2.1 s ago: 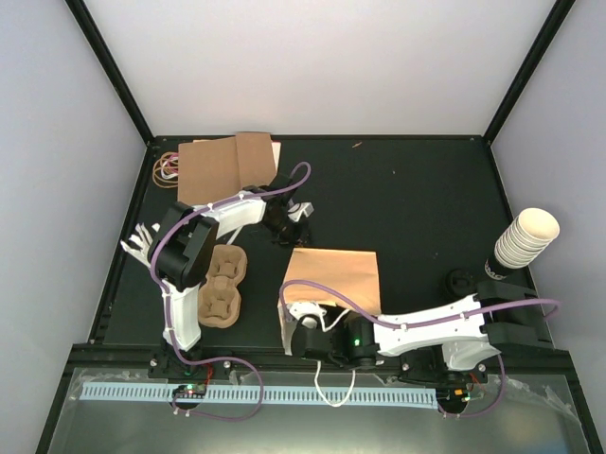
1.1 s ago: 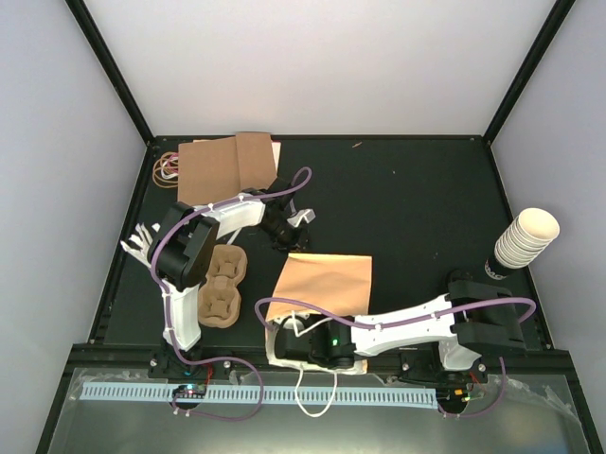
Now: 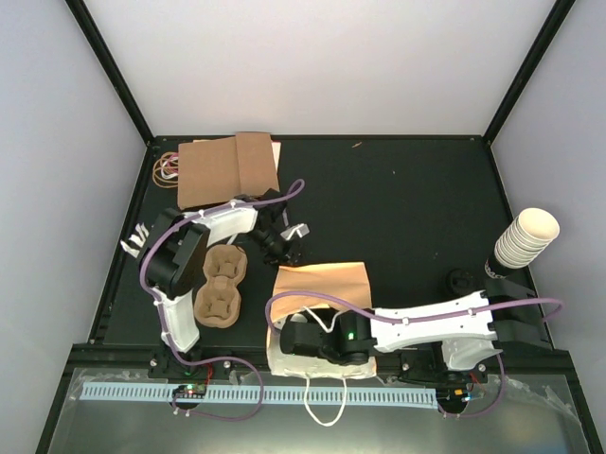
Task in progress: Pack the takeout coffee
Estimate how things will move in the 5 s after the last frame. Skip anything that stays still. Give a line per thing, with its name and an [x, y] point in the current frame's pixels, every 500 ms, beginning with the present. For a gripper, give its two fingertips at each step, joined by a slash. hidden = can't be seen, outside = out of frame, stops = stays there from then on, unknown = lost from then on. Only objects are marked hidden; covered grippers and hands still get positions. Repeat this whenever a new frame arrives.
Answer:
brown paper bag with white handles: [321, 320] [320, 327] [315, 327] [313, 328] [311, 328] [310, 328] [308, 327] [308, 325] [312, 320] [318, 302] [334, 270]
robot's left gripper: [301, 276]/[308, 274] [298, 287]/[306, 285] [299, 287]/[306, 285] [300, 285]/[308, 284] [301, 283]/[308, 282] [302, 280]/[309, 279] [303, 280]/[310, 279] [303, 279]/[310, 278] [295, 277]/[312, 275] [271, 261]/[296, 256] [258, 251]/[285, 247]
robot's right gripper: [301, 314]/[306, 288] [300, 323]/[305, 296] [298, 324]/[301, 300] [297, 324]/[300, 300] [298, 323]/[301, 299] [298, 321]/[301, 298] [295, 319]/[299, 295] [296, 317]/[300, 293] [300, 315]/[306, 291] [306, 298]/[316, 274] [315, 265]/[332, 246]

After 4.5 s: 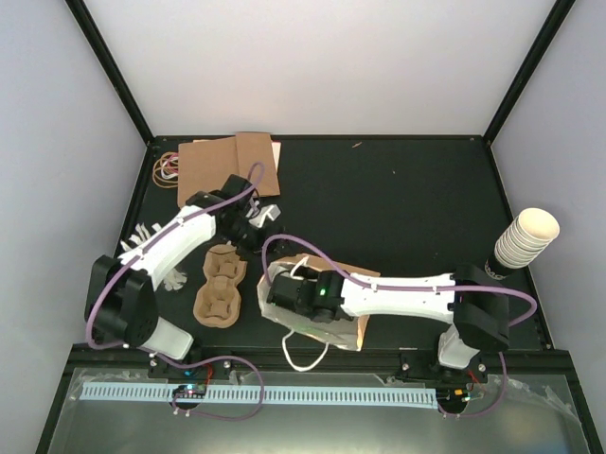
brown paper bag with white handles: [318, 301] [335, 267] [346, 247] stops
robot's left gripper: [269, 259]/[295, 254] [258, 252]/[285, 248] [256, 258]/[283, 254] [255, 260]/[282, 257] [255, 262]/[282, 258] [255, 263]/[281, 259] [255, 263]/[281, 260] [260, 241]/[283, 242] [284, 193]/[300, 198] [297, 196]/[309, 200] [298, 204]/[306, 207]
robot's right gripper: [306, 297]/[316, 272] [316, 263]/[333, 244] [320, 254]/[338, 240] stops

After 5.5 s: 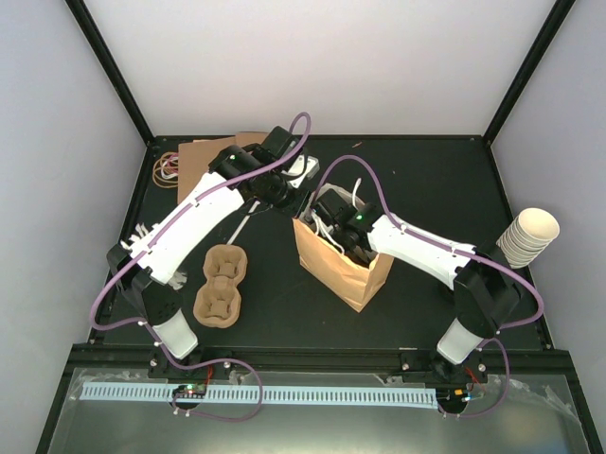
brown paper bag with white handles: [343, 248] [343, 250] [344, 252] [348, 256] [353, 260] [354, 261] [349, 260] [343, 258] [340, 254] [334, 249] [317, 240]
coffee cup with black lid: hidden hidden hidden hidden hidden hidden hidden [327, 256] [324, 254] [317, 251] [303, 241]
robot's left gripper: [302, 208]/[302, 208] [303, 209]/[303, 209] [303, 209]/[303, 209] [303, 210]/[303, 210] [303, 211]/[303, 211] [303, 211]/[303, 211] [304, 212]/[304, 212] [302, 210]/[302, 211] [299, 209]/[299, 209] [293, 212]/[293, 212] [273, 201]/[273, 201]
robot's right gripper: [316, 255]/[335, 241] [314, 259]/[340, 240] [318, 263]/[347, 242] [322, 258]/[352, 237] [325, 251]/[357, 230] [328, 252]/[359, 230] [318, 242]/[350, 223] [315, 231]/[347, 213] [337, 213]/[370, 193] [361, 218]/[398, 202] [368, 250]/[405, 237]

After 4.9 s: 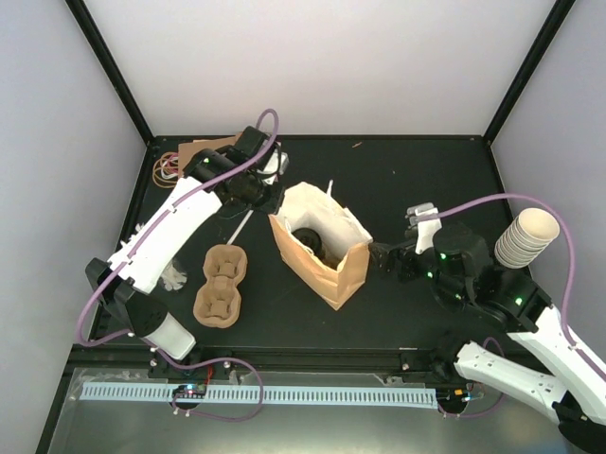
brown paper bag with white handles: [320, 244] [299, 210] [280, 185] stops
coffee cup with black lid: [306, 245] [286, 213] hidden hidden hidden hidden hidden hidden hidden hidden hidden
robot's left gripper: [276, 204]/[276, 204] [252, 178]/[252, 178] [234, 166]/[240, 164] [216, 166]/[247, 156] [201, 199]/[235, 199] [216, 252]/[246, 251] [223, 272]/[252, 268] [224, 268]/[250, 264] [247, 259]/[273, 260] [276, 268]/[300, 275] [273, 262]/[297, 271]
robot's right gripper: [369, 246]/[406, 233] [361, 259]/[396, 249] [351, 262]/[385, 253] [349, 261]/[383, 253] [345, 260]/[379, 252] [344, 257]/[379, 251] [346, 262]/[380, 256] [351, 255]/[387, 250] [378, 237]/[416, 241] [412, 196]/[453, 211] [412, 188]/[455, 197]

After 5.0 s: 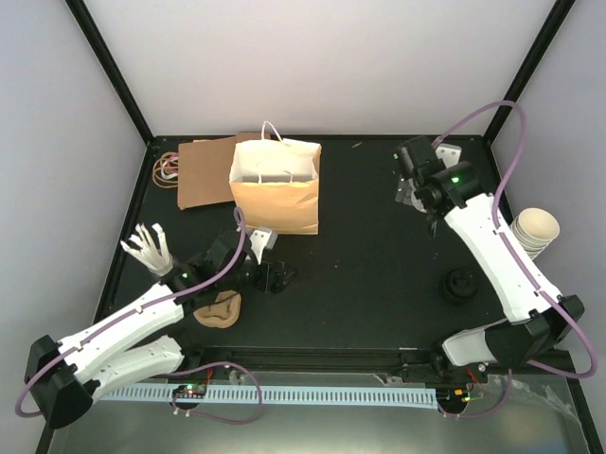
robot's right gripper: [415, 187]/[458, 196] [505, 169]/[539, 195] [523, 201]/[545, 224] [519, 211]/[535, 227] [521, 207]/[536, 222] [524, 210]/[534, 220] [533, 209]/[537, 213] [528, 206]/[539, 217] [525, 206]/[533, 214] stops

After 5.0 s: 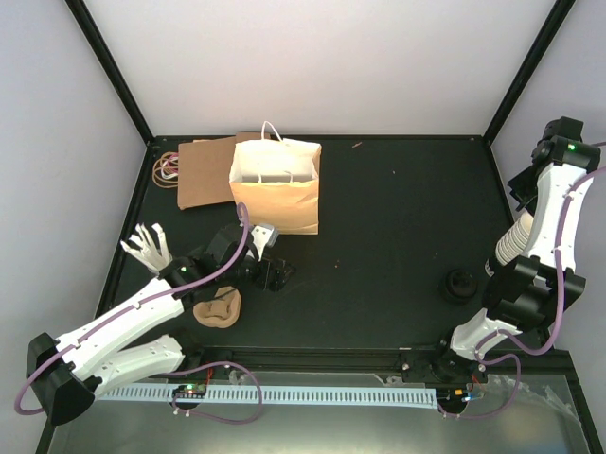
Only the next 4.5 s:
single black paper cup: [530, 228] [530, 228] [529, 228] [528, 228] [529, 224] [533, 214] [543, 197] [491, 187] [424, 233] [394, 266]
robot's right gripper: [525, 203]/[534, 211] [523, 203]/[532, 212] [519, 206]/[525, 211] [522, 208]/[524, 210] [528, 208]/[529, 209] [539, 196]/[540, 197] [551, 176]/[552, 177] [503, 170]/[504, 171] [416, 230]/[417, 230] [387, 257]/[387, 257]

